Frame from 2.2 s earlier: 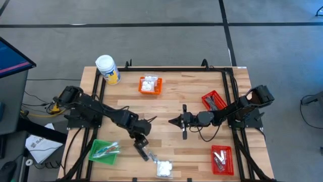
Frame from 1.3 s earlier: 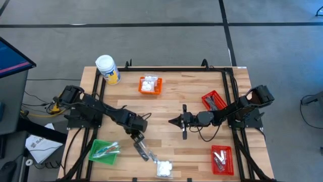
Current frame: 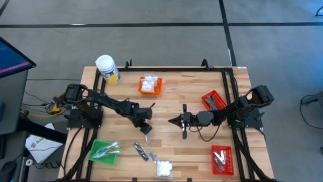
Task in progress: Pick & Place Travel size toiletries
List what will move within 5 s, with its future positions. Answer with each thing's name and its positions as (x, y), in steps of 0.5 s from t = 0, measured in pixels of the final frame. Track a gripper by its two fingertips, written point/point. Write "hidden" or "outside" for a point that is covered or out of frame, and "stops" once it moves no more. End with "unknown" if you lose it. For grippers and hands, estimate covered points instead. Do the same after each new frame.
wrapped toothbrush: (146, 131) (139, 127) (136, 123) (136, 121) (128, 129) (118, 139) (111, 145) (109, 146) stops
robot's left gripper: (143, 127)/(147, 131) (140, 123)/(142, 126) (134, 122)/(135, 124) (135, 121)/(135, 122) (125, 131)/(125, 131) (112, 141)/(112, 142) (107, 143)/(107, 144) (104, 147)/(104, 148) (102, 149)/(102, 149) (101, 148)/(102, 150) (99, 148)/(100, 152)

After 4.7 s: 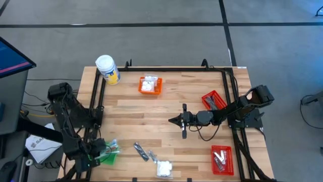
wrapped black comb: (141, 152) (141, 152) (141, 152) (141, 152) (141, 152) (141, 152) (141, 152) (141, 152) (144, 144) (145, 138) (145, 138)
wrapped silver nail clipper: (152, 156) (152, 156) (152, 156) (152, 156) (152, 156) (152, 156) (152, 156) (152, 156) (154, 153) (155, 148) (157, 144)
robot's left gripper: (100, 148)/(100, 151) (104, 145)/(105, 150) (121, 139)/(120, 144) (138, 137)/(138, 141) (147, 144)/(147, 146) (149, 160)/(149, 160) (147, 155)/(147, 155) (146, 153)/(146, 153) (148, 140)/(148, 140) (151, 150)/(150, 150) (158, 144)/(158, 144)
robot's right gripper: (168, 120)/(168, 120) (168, 120)/(168, 120) (168, 120)/(168, 120) (169, 137)/(169, 137) (165, 157)/(165, 157) (171, 161)/(171, 161) (170, 160)/(170, 160) (173, 167)/(173, 167) (170, 162)/(170, 162) (170, 162)/(170, 162) (168, 159)/(168, 159)

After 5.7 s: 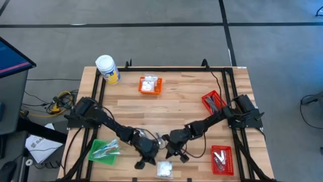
wrapped silver nail clipper: (159, 139) (159, 138) (158, 131) stops
bag of cotton balls: (165, 169) (165, 167) (165, 154) (164, 147) (165, 147) (164, 148) (163, 148) (161, 147) (160, 147) (158, 148) (157, 148)
robot's left gripper: (155, 165)/(155, 165) (160, 165)/(159, 165) (162, 147)/(162, 147) (154, 137)/(154, 137) (151, 141)/(151, 142) (155, 141)/(156, 144) (153, 145)/(154, 148) (154, 145)/(155, 148) (154, 144)/(156, 147) (154, 148)/(153, 152) (148, 144)/(147, 150)
robot's right gripper: (166, 159)/(166, 159) (170, 170)/(170, 170) (169, 164)/(169, 164) (167, 157)/(167, 157) (167, 142)/(167, 142) (172, 147)/(172, 147) (171, 149)/(171, 149) (171, 148)/(171, 148) (168, 144)/(168, 144) (168, 145)/(168, 145) (165, 145)/(165, 145)

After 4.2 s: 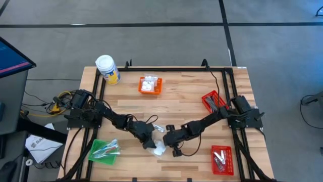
bag of cotton balls: (158, 148) (157, 148) (156, 148) (155, 147) (154, 146) (154, 146) (153, 145) (153, 143) (153, 116) (153, 90) (155, 83)
robot's left gripper: (155, 144)/(156, 147) (154, 152)/(151, 158) (148, 148)/(147, 153) (148, 148)/(146, 154) (147, 145)/(145, 150) (150, 145)/(149, 149) (149, 147)/(149, 147) (148, 143)/(148, 143) (148, 115)/(148, 115) (154, 91)/(154, 91) (157, 85)/(157, 85)
robot's right gripper: (167, 145)/(167, 145) (168, 145)/(168, 145) (164, 144)/(164, 144) (161, 141)/(161, 141) (158, 140)/(158, 140) (157, 140)/(157, 140) (158, 141)/(158, 141) (159, 131)/(159, 131) (168, 118)/(168, 118) (164, 133)/(164, 133) (163, 135)/(163, 135)

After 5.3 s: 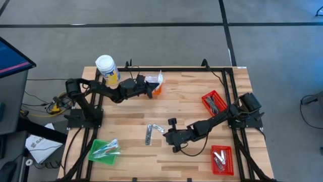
robot's left gripper: (159, 84)/(159, 84) (159, 85)/(159, 85) (158, 86)/(158, 86) (157, 82)/(159, 84) (156, 89)/(156, 90) (157, 86)/(157, 86) (156, 89)/(156, 89) (157, 88)/(157, 88) (154, 85)/(154, 85) (147, 107)/(147, 107) (146, 116)/(146, 116)
robot's right gripper: (163, 135)/(163, 135) (163, 135)/(163, 135) (164, 136)/(164, 136) (163, 136)/(163, 136) (163, 136)/(163, 136) (163, 136)/(163, 136) (163, 136)/(163, 136) (163, 136)/(163, 136) (163, 136)/(163, 136) (156, 132)/(156, 132) (151, 131)/(151, 131)

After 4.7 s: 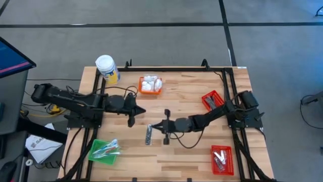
wrapped silver nail clipper: (158, 128) (158, 128) (158, 128) (158, 128) (158, 128) (158, 128) (158, 128) (155, 119) (151, 109) (147, 111) (144, 119)
robot's left gripper: (146, 111)/(146, 111) (148, 116)/(148, 116) (149, 120)/(149, 120) (154, 119)/(153, 123) (156, 120)/(155, 127) (159, 125)/(157, 130) (158, 127)/(157, 129) (155, 116)/(155, 117) (150, 108)/(150, 109) (150, 111)/(149, 112) (149, 120)/(148, 122)
robot's right gripper: (152, 127)/(152, 127) (153, 130)/(153, 130) (153, 129)/(153, 129) (153, 129)/(153, 128) (154, 138)/(154, 134) stops

